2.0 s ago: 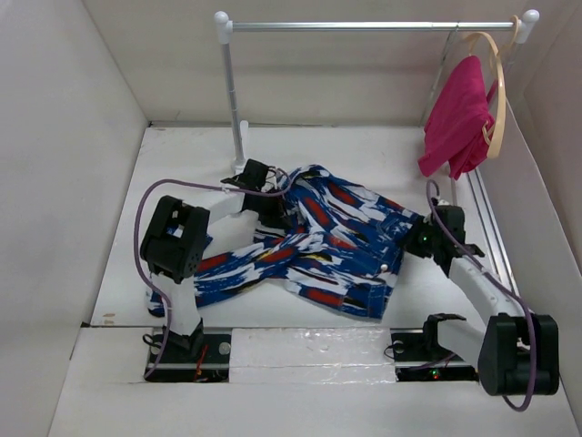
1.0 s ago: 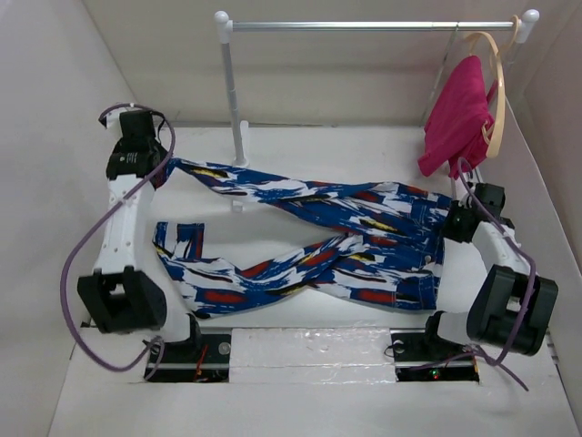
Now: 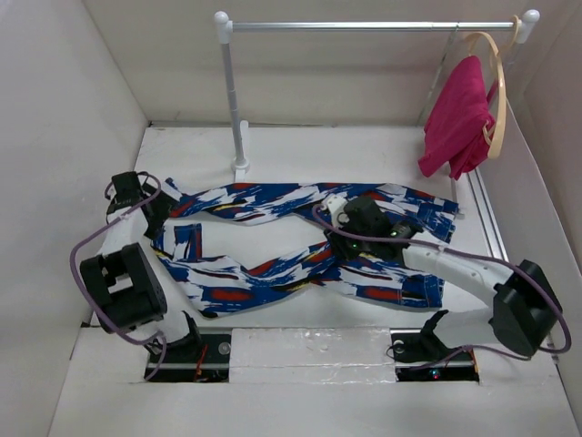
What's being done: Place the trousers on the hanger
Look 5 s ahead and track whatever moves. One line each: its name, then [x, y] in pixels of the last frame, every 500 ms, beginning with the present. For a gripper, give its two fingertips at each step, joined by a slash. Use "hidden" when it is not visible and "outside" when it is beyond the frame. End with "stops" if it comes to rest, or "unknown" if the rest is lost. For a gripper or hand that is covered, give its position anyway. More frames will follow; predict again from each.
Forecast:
blue patterned trousers: [323, 245] [319, 245] [315, 244] [312, 244] [315, 249] [314, 249] [314, 249] [314, 249] [316, 250] [311, 248] [306, 242]
robot's left gripper: [162, 228]/[175, 208] [166, 218]/[172, 204] [163, 215]/[164, 213] [151, 212]/[153, 210] [140, 180]/[147, 171] [146, 200]/[158, 185] [156, 241]/[165, 225] [157, 222]/[158, 220] [131, 192]/[132, 189] [126, 184]/[128, 182] [135, 178]/[147, 161]
robot's right gripper: [332, 253]/[338, 246] [308, 262]/[313, 254] [299, 268]/[309, 252] [253, 289]/[255, 275] [282, 321]/[281, 307] [272, 290]/[272, 290] [301, 257]/[305, 244] [317, 254]/[322, 243] [328, 250]/[333, 239] [346, 242]/[352, 232] [370, 228]/[370, 228]

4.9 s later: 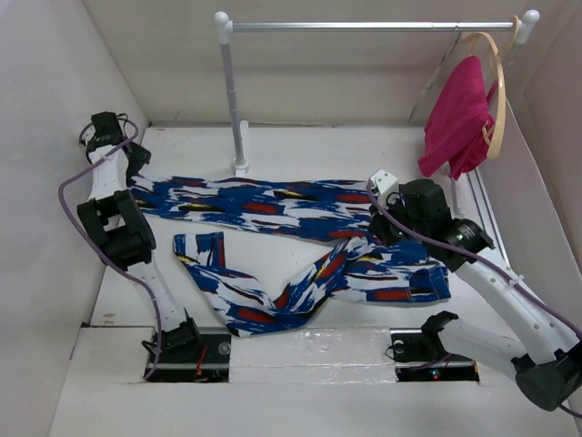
blue patterned trousers: [306, 242] [306, 242] [309, 242] [316, 242] [321, 242] [321, 242] [321, 241] [321, 239] [320, 237] stops
robot's left gripper: [135, 179]/[146, 163] [231, 181]/[246, 172] [238, 221]/[253, 215] [226, 214]/[243, 208] [210, 226]/[228, 219] [193, 258]/[204, 246] [187, 275]/[197, 260] [192, 273]/[193, 271] [170, 234]/[171, 231] [145, 217]/[146, 214] [150, 215]/[170, 197]
robot's right gripper: [369, 228]/[369, 228] [408, 241]/[430, 243] [431, 234]/[454, 242] [438, 234]/[438, 234] [461, 214]/[480, 220] [405, 236]/[408, 235] [361, 254]/[367, 247] [360, 240]/[369, 229] [358, 256]/[367, 243] stops

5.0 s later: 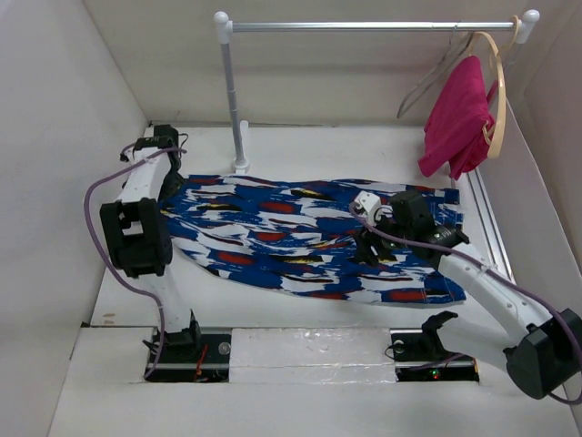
robot's left gripper: [149, 215]/[170, 197] [137, 251]/[152, 229] [149, 229]/[159, 211] [148, 224]/[149, 222] [125, 243]/[126, 240] [134, 225]/[137, 222] [160, 188]/[176, 174] [133, 247]/[135, 243] [134, 254]/[140, 242] [137, 240]/[138, 238] [121, 226]/[122, 224]
robot's right gripper: [354, 255]/[363, 242] [351, 256]/[355, 248] [340, 265]/[343, 257] [334, 271]/[337, 264] [334, 279]/[336, 271] [336, 275]/[339, 264] [322, 286]/[325, 273] [331, 274]/[331, 273] [334, 278]/[338, 268] [337, 281]/[342, 272] [351, 253]/[361, 243]

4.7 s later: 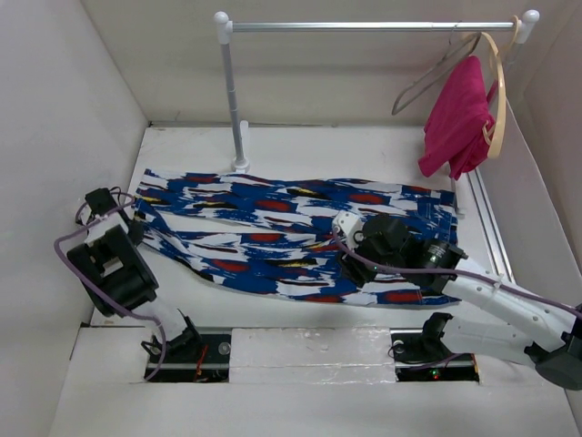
blue patterned trousers: [308, 237] [311, 237] [313, 238] [316, 235] [317, 232] [319, 232] [323, 233] [323, 231] [316, 220] [312, 211] [308, 202]
robot's left gripper: [138, 240]/[139, 238] [116, 233]/[117, 230] [153, 220]/[154, 218] [167, 212]/[168, 210] [178, 218]/[179, 216] [168, 211]/[170, 209] [149, 219]/[150, 216] [146, 214]/[147, 212] [131, 213]/[132, 210] [126, 180]/[127, 178] [137, 176]/[144, 168]
robot's right gripper: [342, 272]/[351, 258] [353, 252]/[359, 247] [423, 247]/[435, 249] [430, 258]/[441, 262] [451, 243]/[470, 250] [456, 272]/[475, 288] [464, 271]/[464, 271] [483, 270]/[483, 270] [479, 234]/[479, 234] [458, 181]/[458, 181] [438, 162]/[453, 171]

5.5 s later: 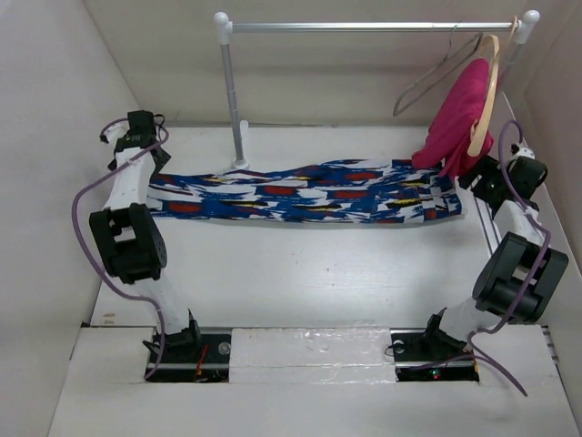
blue patterned trousers: [305, 194] [305, 194] [306, 193] [310, 199] [314, 219] [314, 234] stops
white clothes rack with metal rail: [371, 96] [371, 96] [371, 96] [371, 96] [369, 103] [366, 110] [367, 109] [368, 107] [370, 103] [372, 98] [372, 94]
robot's left gripper: [141, 186]/[158, 168] [209, 231]/[226, 217] [224, 218]/[241, 202] [229, 201]/[231, 199] [232, 229]/[234, 228] [204, 233]/[222, 221] [206, 190]/[225, 179] [218, 191]/[236, 182] [223, 187]/[240, 178] [226, 175]/[242, 166] [226, 175]/[242, 164]
robot's right gripper: [459, 177]/[478, 187] [444, 222]/[462, 232] [418, 213]/[432, 222] [418, 219]/[418, 219] [439, 269]/[439, 269] [440, 258]/[454, 264] [431, 236]/[451, 238] [361, 234]/[375, 222] [253, 238]/[260, 219] [264, 255]/[270, 237] [265, 249]/[272, 230]

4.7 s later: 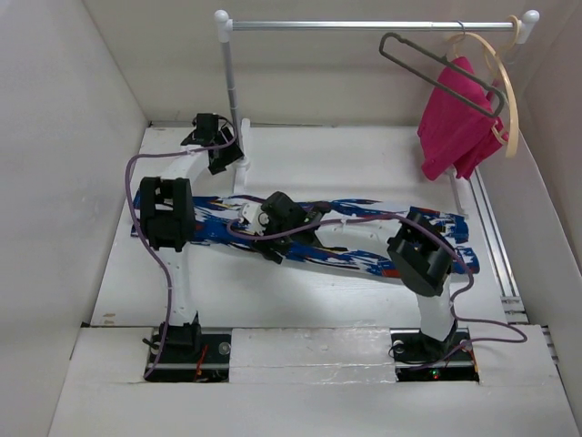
robot's left gripper: [227, 167]/[242, 158] [207, 175]/[226, 162] [147, 241]/[158, 221] [150, 225]/[157, 213] [149, 221]/[156, 208] [151, 217]/[152, 215] [137, 206]/[138, 204] [125, 238]/[143, 213] [143, 255]/[158, 230] [147, 232]/[148, 230] [129, 241]/[130, 239]
robot's right gripper: [266, 257]/[273, 239] [273, 251]/[281, 232] [302, 261]/[311, 243] [313, 269]/[321, 251] [315, 266]/[324, 249] [318, 268]/[326, 250] [316, 262]/[324, 244] [321, 257]/[328, 240] [328, 255]/[337, 238] [385, 248]/[404, 240] [401, 254]/[422, 249]

